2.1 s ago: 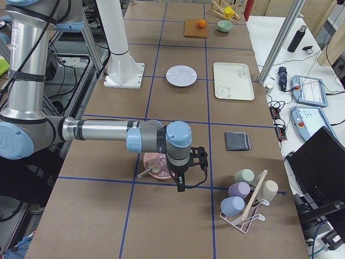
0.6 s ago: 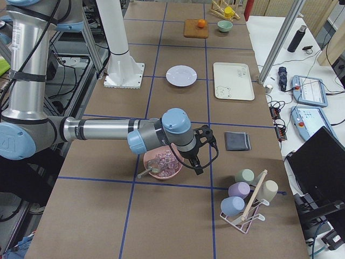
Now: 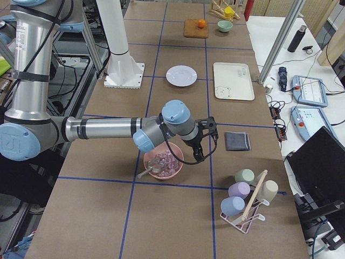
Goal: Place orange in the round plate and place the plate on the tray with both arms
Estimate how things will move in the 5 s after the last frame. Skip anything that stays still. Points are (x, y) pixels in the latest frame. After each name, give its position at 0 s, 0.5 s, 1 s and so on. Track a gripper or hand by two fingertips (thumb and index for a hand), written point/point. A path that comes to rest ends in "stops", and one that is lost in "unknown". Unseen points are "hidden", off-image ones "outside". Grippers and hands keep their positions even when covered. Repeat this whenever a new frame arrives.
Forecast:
orange: (202, 23) (202, 23) (202, 23) (202, 23) (202, 24) (204, 24) (203, 34) (200, 48) (189, 63) (184, 70) (181, 75)
robot's left gripper: outside/(202, 2) (205, 10)/(202, 15) (204, 18)/(201, 23) (203, 23)/(200, 28) (203, 25)/(200, 30) (205, 26)/(203, 29) (208, 31)/(207, 34) (202, 50)/(201, 54) (188, 66)/(188, 70) (183, 74)/(183, 79) (182, 74)/(181, 81)
robot's right gripper: (199, 140)/(203, 158) (203, 132)/(204, 148) stops

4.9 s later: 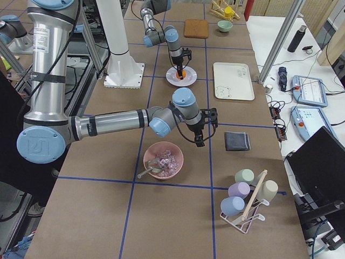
human hand: outside outside (6, 181)/(11, 183) outside outside outside (19, 159)/(24, 163) (13, 171)/(19, 174) (10, 181)/(17, 185) (7, 192)/(16, 195) (5, 202)/(15, 206)
robot's left gripper: (182, 75)/(182, 80) (181, 73)/(181, 79) (192, 54)/(190, 60) (211, 25)/(207, 31) (213, 0)/(210, 5) outside outside outside stops
robot's right gripper: (202, 130)/(203, 145) (202, 128)/(203, 144) (205, 114)/(209, 129) (205, 100)/(207, 115) (203, 86)/(201, 100) (194, 78)/(190, 91) (181, 78)/(175, 89) (177, 73)/(170, 83) (175, 72)/(169, 82) (177, 77)/(170, 86) (177, 77)/(172, 84)

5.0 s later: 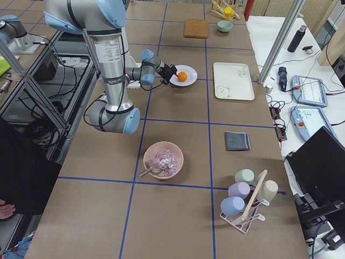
orange: (182, 77) (182, 76) (183, 76) (183, 76) (183, 76) (184, 75) (185, 74) (186, 73) (188, 72) (191, 70) (193, 66)
round white plate: (182, 76) (182, 75) (183, 75) (183, 75) (183, 74) (184, 74) (186, 73) (187, 72) (188, 73) (190, 71) (192, 66)
human hand: (5, 202)/(15, 206) (11, 195)/(19, 200) (18, 189)/(24, 193) outside outside outside outside outside outside outside outside
robot's right gripper: (177, 77)/(172, 84) (177, 78)/(173, 84) (178, 78)/(173, 84) (178, 77)/(174, 83) (178, 79)/(174, 84) (177, 80)/(175, 83) (178, 77)/(176, 80) (180, 75)/(179, 76) (182, 74)/(181, 75) (182, 74)/(181, 75) (183, 68)/(183, 69)

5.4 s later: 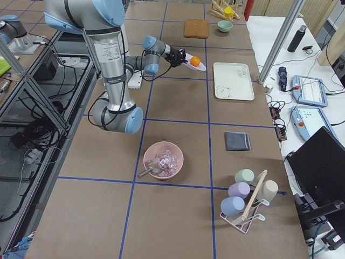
orange: (195, 62) (209, 65) (223, 69) (236, 72) (241, 74) (240, 75) (237, 76) stops
round white plate: (194, 62) (208, 66) (221, 69) (234, 73) (238, 74) (235, 74) (233, 76) stops
robot's right gripper: (187, 63)/(187, 63) (201, 66)/(200, 66) (222, 68)/(221, 69) (232, 70)/(231, 70) (231, 72)/(231, 73) (230, 70)/(227, 72) (226, 64)/(218, 75) (224, 65)/(217, 76) (224, 83)/(222, 94) (221, 122)/(226, 135) (197, 157)/(202, 175)

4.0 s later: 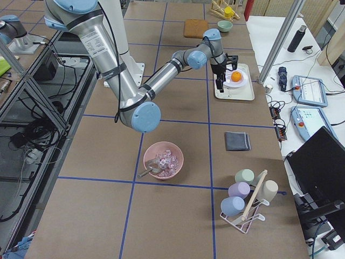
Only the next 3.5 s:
robot's right gripper: (224, 83)/(222, 94) (221, 122)/(226, 135) (197, 157)/(202, 175) (188, 167)/(192, 186) stops

